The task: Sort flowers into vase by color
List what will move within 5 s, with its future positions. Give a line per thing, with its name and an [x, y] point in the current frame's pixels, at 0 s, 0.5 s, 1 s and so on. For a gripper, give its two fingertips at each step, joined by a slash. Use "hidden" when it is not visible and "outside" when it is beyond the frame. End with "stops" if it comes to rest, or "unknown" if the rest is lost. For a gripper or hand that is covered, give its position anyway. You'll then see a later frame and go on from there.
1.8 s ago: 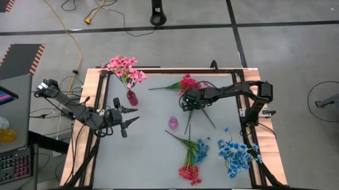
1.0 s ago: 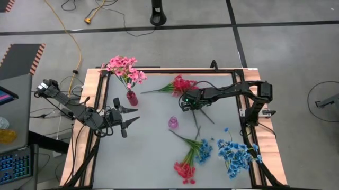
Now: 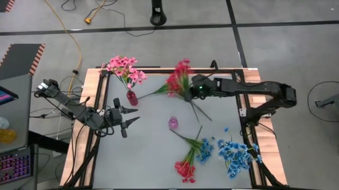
red flower bunch: [184, 80] [176, 72] [165, 85] [167, 88] [176, 90] [174, 92] [174, 92] [176, 92] [176, 95] [174, 98] [172, 97]
robot's right gripper: [186, 92]/[187, 91] [179, 88]/[180, 88] [166, 101]/[166, 100] [171, 101]/[171, 100] [175, 103]/[175, 102] [174, 105]/[174, 105] [174, 106]/[174, 105] [174, 106]/[174, 105] [174, 108]/[174, 104] [174, 112]/[175, 105] [176, 113]/[177, 105]

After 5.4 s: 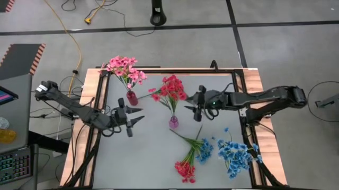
red flower bunch: [171, 96] [171, 94] [171, 94] [171, 94] [173, 94] [178, 96] stops
robot's left gripper: [143, 110]/[145, 116] [152, 105]/[155, 110] [159, 101]/[162, 105] [158, 97]/[162, 101] [157, 92]/[161, 96] [160, 90]/[163, 93] stops

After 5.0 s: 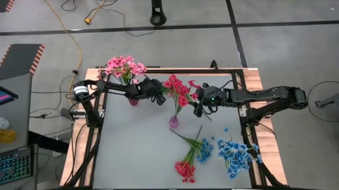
red flower bunch: [166, 88] [166, 88] [167, 87] [168, 87] [169, 85] [167, 83] [166, 80] [166, 74] [168, 72] [167, 75] [163, 87]
robot's left gripper: [159, 88]/[162, 92] [159, 91]/[162, 94] [161, 92]/[162, 93] [164, 95]/[164, 95] [166, 92]/[167, 92] [164, 93]/[165, 93] [163, 91]/[164, 91] [165, 86]/[165, 86] [168, 83]/[168, 83] [168, 83]/[168, 83] [162, 92]/[162, 93]

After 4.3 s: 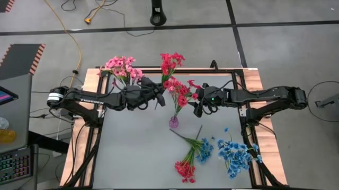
red flower bunch: [169, 70] [165, 82] [161, 94] [169, 99] [177, 103] [184, 105] [187, 107] [188, 108] [186, 111] [184, 115] [181, 118]
robot's left gripper: [168, 83]/[169, 83] [164, 86]/[165, 86] [162, 104]/[162, 104] [167, 116]/[168, 116] [181, 114]/[182, 115] [185, 110]/[185, 111] [186, 113]/[186, 113] [187, 113]/[187, 113] [186, 113]/[187, 116] [183, 111]/[185, 117] [182, 115]/[185, 123]

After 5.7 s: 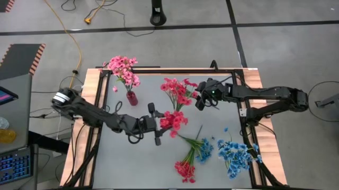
pink flower bunch: [184, 92] [184, 92] [184, 92] [184, 92] [184, 92] [184, 92] [184, 92] [185, 92] [184, 87] [182, 79] [181, 71]
robot's left gripper: [173, 116]/[175, 125] [172, 113]/[174, 122] [169, 116]/[171, 124] [164, 121]/[165, 129] [154, 122]/[155, 129] [156, 125]/[158, 131] [157, 124]/[158, 131] [156, 124]/[158, 130] [156, 124]/[158, 130] [156, 121]/[159, 127] [156, 113]/[160, 119]
robot's right gripper: [192, 96]/[195, 90] [192, 95]/[196, 89] [192, 94]/[196, 89] [192, 94]/[196, 89] [196, 91]/[200, 86] [195, 94]/[199, 89] [194, 96]/[198, 91] [194, 98]/[196, 95] [195, 98]/[195, 98] [194, 93]/[194, 93] [192, 82]/[192, 82]

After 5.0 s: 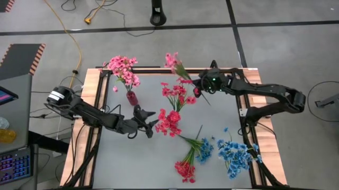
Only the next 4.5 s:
pink flower bunch: [181, 71] [194, 54] [207, 41] [217, 46] [212, 61] [206, 72] [202, 77] [190, 82] stops
robot's left gripper: [156, 113]/[160, 119] [152, 110]/[154, 117] [144, 102]/[147, 109] [148, 97]/[149, 106] [175, 97]/[176, 107] [196, 88]/[198, 98] [200, 88]/[202, 98] [200, 91]/[202, 100] [200, 90]/[202, 97] [201, 93]/[201, 94]
robot's right gripper: [192, 82]/[192, 82] [197, 70]/[197, 70] [208, 61]/[208, 61] [210, 65]/[210, 65] [207, 81]/[207, 80] [204, 90]/[204, 90] [202, 94]/[202, 94] [195, 96]/[194, 96] stops

